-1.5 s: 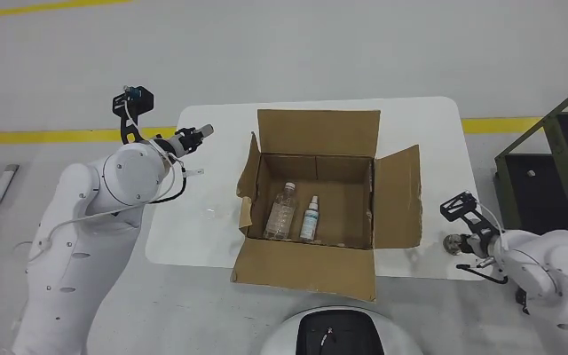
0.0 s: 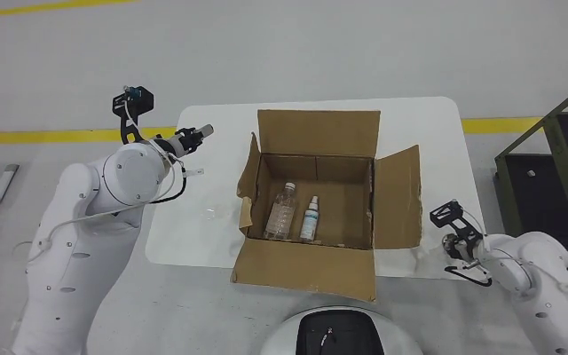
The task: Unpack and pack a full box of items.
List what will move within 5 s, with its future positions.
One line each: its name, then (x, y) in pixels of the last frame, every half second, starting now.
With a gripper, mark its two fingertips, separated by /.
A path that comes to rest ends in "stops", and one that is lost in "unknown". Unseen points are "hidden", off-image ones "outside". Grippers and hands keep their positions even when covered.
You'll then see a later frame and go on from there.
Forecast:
round metal flange: (453, 244) (426, 202) (400, 160) (370, 179) (338, 214) (330, 225) stops
robot's right gripper: (448, 246)/(460, 240) (462, 182)/(472, 182) (419, 141)/(423, 142) (336, 193)/(343, 192) (323, 218)/(331, 215) (325, 224)/(333, 220) (325, 225)/(337, 219) (327, 186)/(334, 185) (439, 127)/(439, 127) (403, 181)/(403, 181) (353, 203)/(353, 204)

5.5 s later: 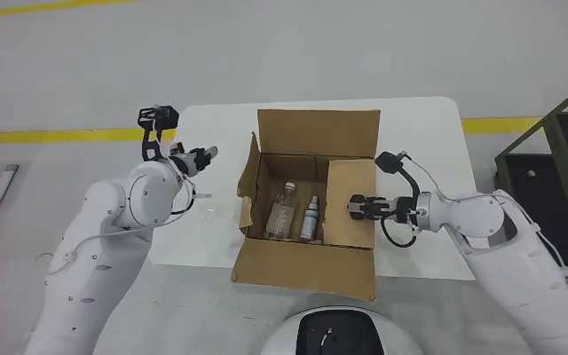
robot's left gripper: (180, 153)/(220, 150) (238, 171)/(239, 171) (274, 182)/(274, 182) (283, 190)/(283, 190) (275, 187)/(276, 188) (221, 171)/(264, 181) (204, 172)/(250, 187) (207, 164)/(252, 192) (196, 173)/(236, 213) (194, 180)/(230, 228) (186, 233)/(216, 283)
robot's right gripper: (347, 208)/(347, 208) (393, 152)/(393, 152) (397, 148)/(397, 149) (389, 136)/(389, 136) (367, 124)/(367, 124) (358, 133)/(358, 133) (343, 171)/(344, 172) (338, 179)/(338, 179) (337, 182)/(337, 182) (333, 183)/(333, 183) (336, 187)/(336, 187)

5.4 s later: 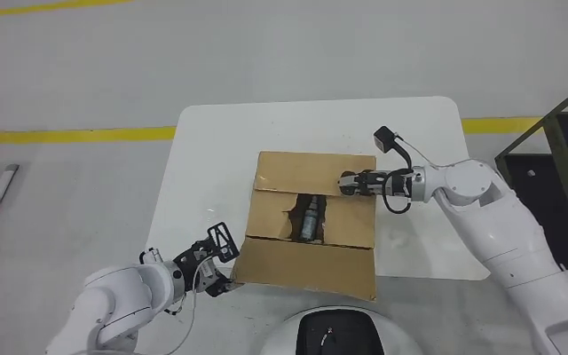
brown cardboard box: (314, 202) (318, 201) (318, 201) (318, 201) (318, 201) (318, 201) (321, 201) (331, 201) (341, 201) stops
clear tape strip: (218, 212) (222, 211) hidden hidden hidden (222, 211) (224, 211) (234, 212) (244, 212) stops
robot's left gripper: (218, 233)/(243, 288) (240, 200)/(265, 258) (241, 174)/(269, 222) (236, 166)/(266, 214) (205, 194)/(236, 235) (226, 230)/(226, 230) (246, 232)/(246, 232) (267, 228)/(267, 229) (276, 222)/(280, 230) (226, 216)/(252, 259) (239, 204)/(264, 246)
robot's right gripper: (337, 184)/(337, 184) (348, 162)/(348, 162) (352, 152)/(352, 152) (326, 185)/(326, 186) (323, 186)/(323, 186) (326, 185)/(327, 186) (330, 183)/(330, 183) (333, 181)/(333, 181) (333, 180)/(333, 180) (330, 184)/(331, 184) (329, 179)/(329, 179)

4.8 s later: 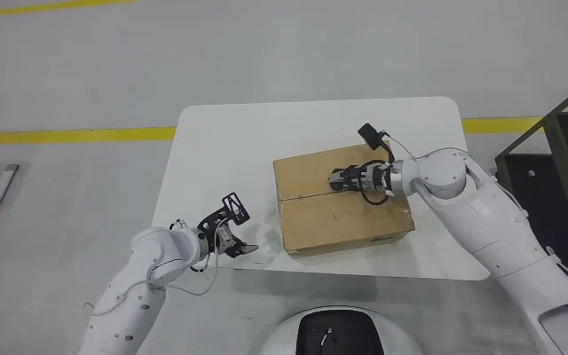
clear tape strip: (244, 212) (244, 212) (244, 212) (245, 212) (245, 212) (246, 212) (246, 212) (246, 212) (253, 207) (252, 202) (254, 192)
robot's left gripper: (232, 208)/(258, 252) (250, 204)/(270, 244) (263, 211)/(267, 218) (243, 203)/(244, 203) (237, 191)/(251, 213) (227, 183)/(254, 226) (241, 192)/(268, 234) (253, 188)/(280, 225) (265, 195)/(266, 196) (250, 187)/(250, 187) (249, 176)/(249, 176)

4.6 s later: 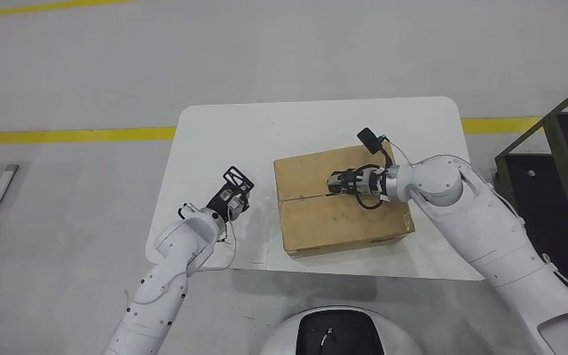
clear tape strip: (252, 201) (255, 190) (262, 182) (271, 176) (283, 173) (297, 176) (305, 184) (307, 188) stops
robot's left gripper: (249, 184)/(249, 184) (250, 175)/(251, 176) (241, 155)/(272, 187) (244, 133)/(282, 172) (262, 126)/(295, 164) (297, 131)/(324, 173) (330, 141)/(354, 187) (329, 133)/(356, 190) (243, 141)/(286, 186) (226, 154)/(270, 194) (226, 154)/(270, 194)
robot's right gripper: (327, 182)/(327, 183) (327, 184)/(327, 184) (326, 186)/(326, 186) (324, 189)/(325, 189) (340, 161)/(344, 166) (377, 151)/(381, 160) (392, 153)/(395, 163) (400, 153)/(403, 165) (364, 161)/(394, 154) (352, 173)/(391, 150) (342, 187)/(381, 145)

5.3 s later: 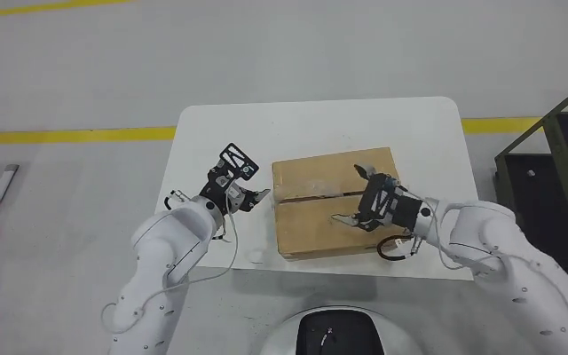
clear tape strip: (307, 189) (307, 189) (311, 187) (314, 183) (316, 177) (313, 170) (301, 165) (295, 160) (296, 161) (306, 170) (319, 181)
dark green metal cart: (538, 204) (538, 204) (536, 201) (536, 201) (536, 201) (535, 199) (531, 194) stops
robot's left gripper: (226, 154)/(270, 194) (226, 154)/(270, 194) (226, 154)/(270, 194) (231, 156)/(274, 197) (236, 156)/(279, 197) (229, 157)/(274, 194) (219, 164)/(265, 198) (241, 186)/(282, 223) (246, 191)/(285, 226) (244, 191)/(284, 223) (242, 185)/(281, 222)
robot's right gripper: (333, 220)/(360, 162) (318, 212)/(333, 171) (323, 181)/(323, 180) (340, 170)/(341, 170) (360, 167)/(360, 167) (345, 147)/(346, 147) (317, 144)/(317, 144) (306, 137)/(307, 137) (308, 138)/(308, 138) (324, 149)/(324, 149) (364, 168)/(364, 168)

